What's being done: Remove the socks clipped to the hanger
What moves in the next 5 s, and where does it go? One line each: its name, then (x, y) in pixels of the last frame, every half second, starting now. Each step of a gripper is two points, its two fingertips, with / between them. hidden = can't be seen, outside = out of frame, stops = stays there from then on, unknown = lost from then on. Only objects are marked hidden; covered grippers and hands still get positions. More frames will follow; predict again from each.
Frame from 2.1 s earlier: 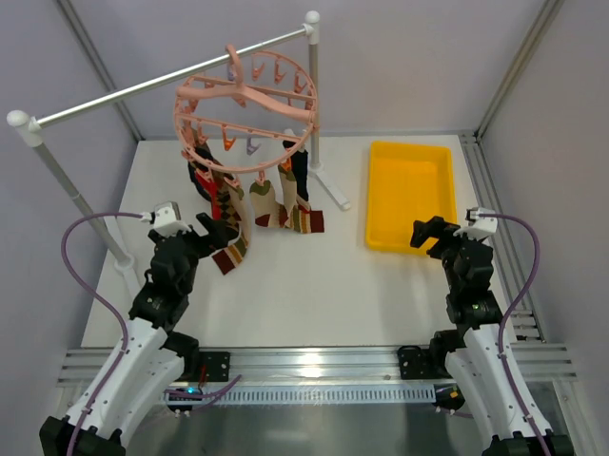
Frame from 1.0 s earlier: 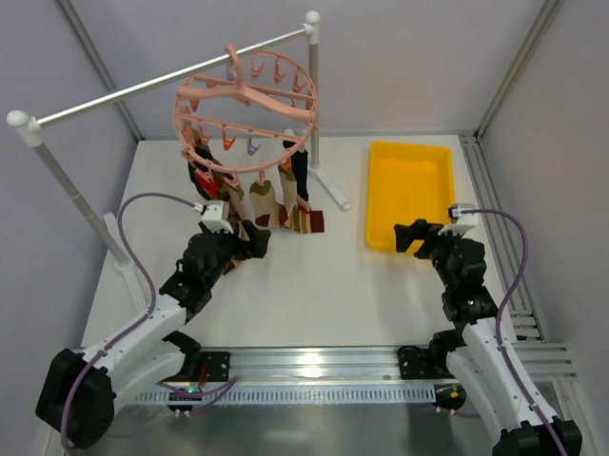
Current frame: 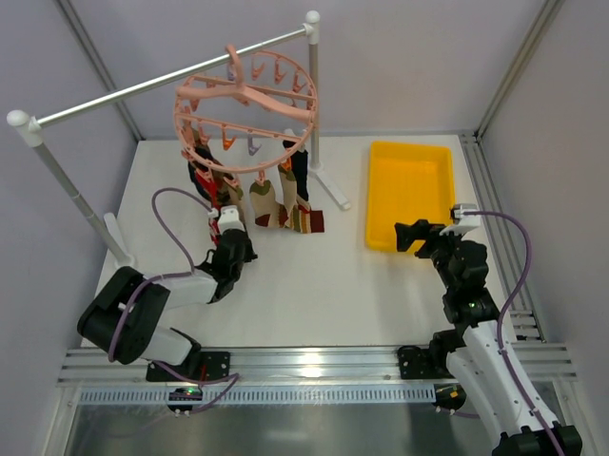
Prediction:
beige striped sock: (235, 223) (238, 222) (232, 230) (230, 235) (230, 236) (230, 237) (230, 237) (230, 237) (229, 238) (236, 254) (243, 270)
red sock: (211, 198) (212, 198) (214, 200) (213, 201) (212, 201) (212, 201) (209, 199) (209, 198) (206, 197) (213, 202) (220, 208)
robot's left gripper: (245, 240)/(249, 240) (242, 239)/(242, 239) (237, 248)/(237, 248) (235, 256)/(235, 256) (236, 257)/(237, 257) (237, 257)/(237, 257) (238, 258)/(238, 258) (238, 258)/(238, 258) stops
robot's right gripper: (397, 224)/(428, 225) (371, 230)/(402, 226) (287, 214)/(320, 195) (236, 225)/(263, 201) (216, 213)/(242, 191) (219, 197)/(244, 177) (214, 196)/(239, 175) (216, 194)/(238, 176) (225, 179)/(228, 176) (218, 195)/(236, 179) (246, 224)/(269, 203)

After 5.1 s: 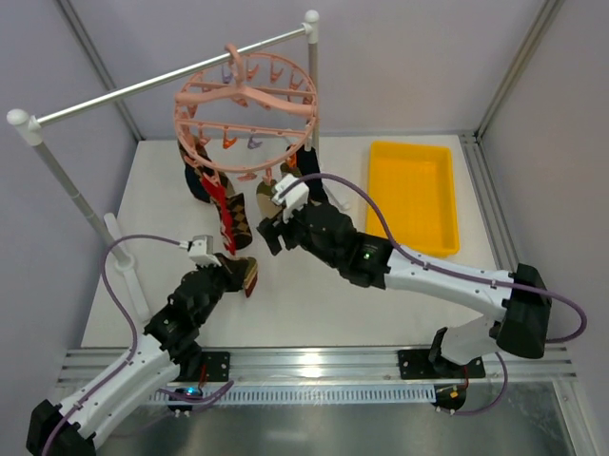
beige striped sock: (245, 274) (283, 255) (329, 232) (382, 216) (394, 217) (388, 215) stops
robot's left gripper: (247, 260)/(247, 260) (275, 244)/(275, 244) (339, 222)/(339, 222) (395, 205)/(396, 205) (409, 208)/(409, 208) (393, 197)/(422, 211) (358, 221)/(388, 241) (270, 231)/(301, 237) (234, 219)/(265, 221) (247, 215)/(275, 217) (268, 205)/(271, 205)
robot's right gripper: (258, 228)/(280, 207) (294, 272)/(313, 251) (344, 245)/(373, 232) (400, 239)/(430, 237) (400, 243)/(432, 241) (401, 244)/(432, 242) (401, 244)/(433, 243) (394, 244)/(426, 242) stops

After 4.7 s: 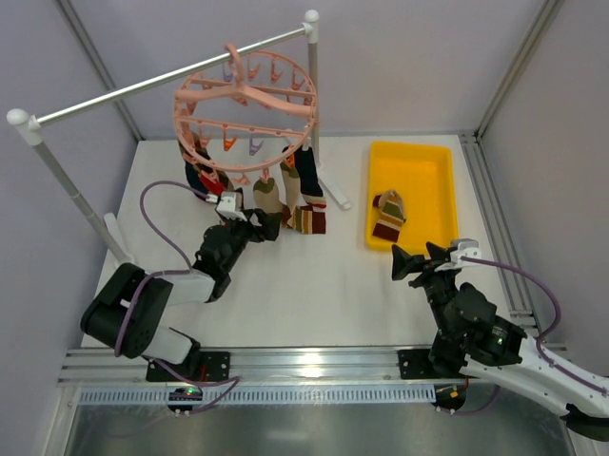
beige striped sock: (273, 208) (272, 208) (262, 218) (252, 234) (251, 241) (252, 244) (252, 244) (253, 245) (253, 247) (244, 253) (242, 248)
beige striped sock: (298, 202) (299, 203) (292, 207) (288, 216) (284, 231) (285, 228) (285, 226) (284, 226) (281, 228) stops
navy sock with red toe: (308, 177) (309, 177) (310, 178) (300, 186) (288, 197) (293, 199) hidden hidden (296, 193) (291, 193) (290, 194)
red sock: (218, 200) (218, 200) (218, 201) (210, 199) (204, 198) stops
dark navy sock: (196, 176) (196, 176) (197, 176) (201, 169) (205, 163) stops
robot's left gripper: (254, 209)/(280, 212) (269, 204)/(269, 204) (259, 211)/(259, 211) (250, 235)/(250, 235) (254, 245)/(254, 245) (253, 246)/(253, 246) (254, 247)/(254, 247) (256, 248)/(256, 248) (257, 250)/(257, 250) (245, 248)/(245, 248) (244, 247)/(244, 247)
robot's right gripper: (394, 245)/(425, 242) (393, 245)/(425, 242) (370, 246)/(402, 240) (306, 203)/(338, 189) (253, 203)/(279, 183) (232, 208)/(256, 186) (225, 206)/(249, 186) (232, 194)/(237, 191) (230, 191)/(238, 186) (247, 212)/(271, 196) (268, 243)/(289, 224)

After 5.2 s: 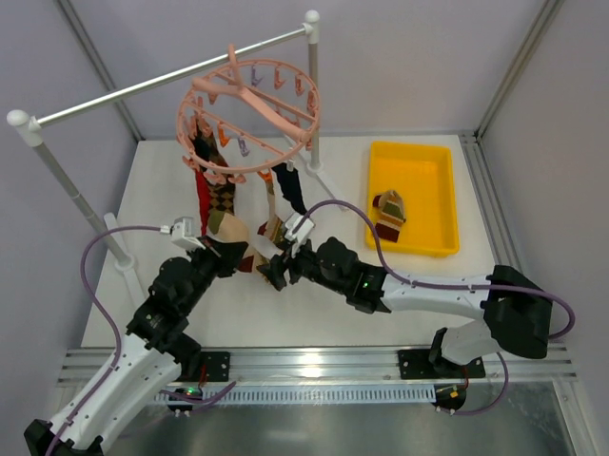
beige striped sock: (243, 244) (254, 247) (264, 249) (291, 252) (347, 231) (402, 191) (412, 198) (412, 206) stops
robot's left gripper: (246, 243)/(246, 243) (255, 242)/(255, 242) (255, 243)/(255, 243) (240, 248)/(257, 241) (237, 256)/(264, 251) (237, 247)/(264, 246) (233, 245)/(261, 245) (231, 245)/(260, 246) (243, 245)/(271, 251) (256, 219)/(287, 225) (292, 230)/(292, 230)
robot's right gripper: (258, 266)/(276, 245) (246, 272)/(262, 251) (255, 248)/(257, 245) (279, 247)/(280, 246) (354, 212)/(355, 212) (409, 164)/(411, 164) (406, 180)/(429, 184) (403, 186)/(434, 193) (392, 217)/(420, 223) (397, 215)/(426, 219) (405, 225)/(436, 228)

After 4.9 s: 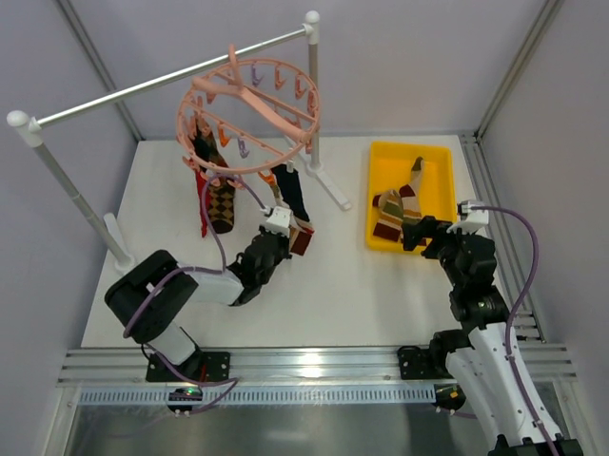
beige striped sock: (287, 223) (270, 213) (250, 228) (246, 238) (248, 242) (250, 245) (254, 247) (258, 254) (258, 261) (260, 260) (269, 255)
navy sock with red toe: (292, 197) (296, 194) (289, 199) (283, 203) (284, 205) (281, 208) (283, 208) (283, 208) (285, 205) stops
robot's left gripper: (289, 228)/(289, 228) (281, 217)/(281, 217) (253, 236)/(253, 237) (256, 252)/(256, 252) (256, 253)/(256, 253) (258, 255)/(259, 255) (260, 256)/(260, 256) (262, 258)/(263, 258) (260, 256)/(260, 256) (257, 253)/(257, 253) (278, 243)/(278, 243)
robot's right gripper: (404, 224)/(436, 228) (399, 230)/(429, 233) (372, 227)/(400, 224) (293, 212)/(321, 195) (241, 207)/(270, 187) (225, 199)/(255, 180) (232, 194)/(256, 179) (239, 180)/(245, 176) (242, 201)/(264, 187) (282, 228)/(306, 209) (278, 255)/(297, 232)

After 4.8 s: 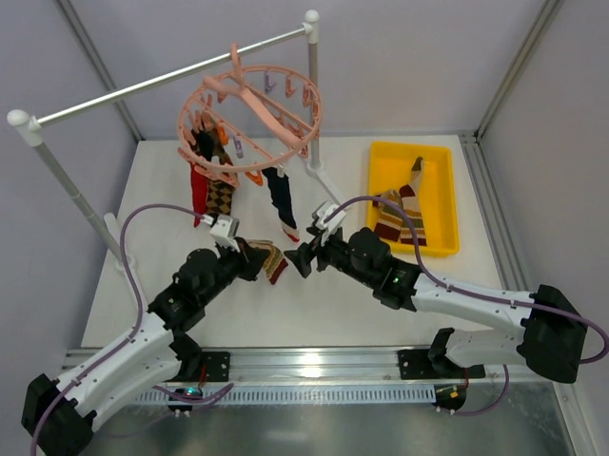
beige striped sock: (267, 257) (272, 251) (280, 247) (300, 243) (353, 218) (405, 195) (399, 210) stops
robot's left gripper: (268, 250)/(268, 250) (280, 242)/(280, 242) (281, 244)/(281, 244) (246, 243)/(271, 245) (245, 247)/(274, 248) (242, 244)/(270, 245) (241, 245)/(269, 245) (251, 242)/(274, 241) (271, 235)/(301, 238) (273, 226)/(306, 225) (265, 209)/(292, 203)
robot's right gripper: (285, 251)/(305, 229) (270, 267)/(287, 242) (274, 254)/(277, 250) (292, 239)/(293, 238) (379, 188)/(379, 188) (416, 185)/(417, 185) (409, 191)/(441, 199) (407, 216)/(438, 225) stops

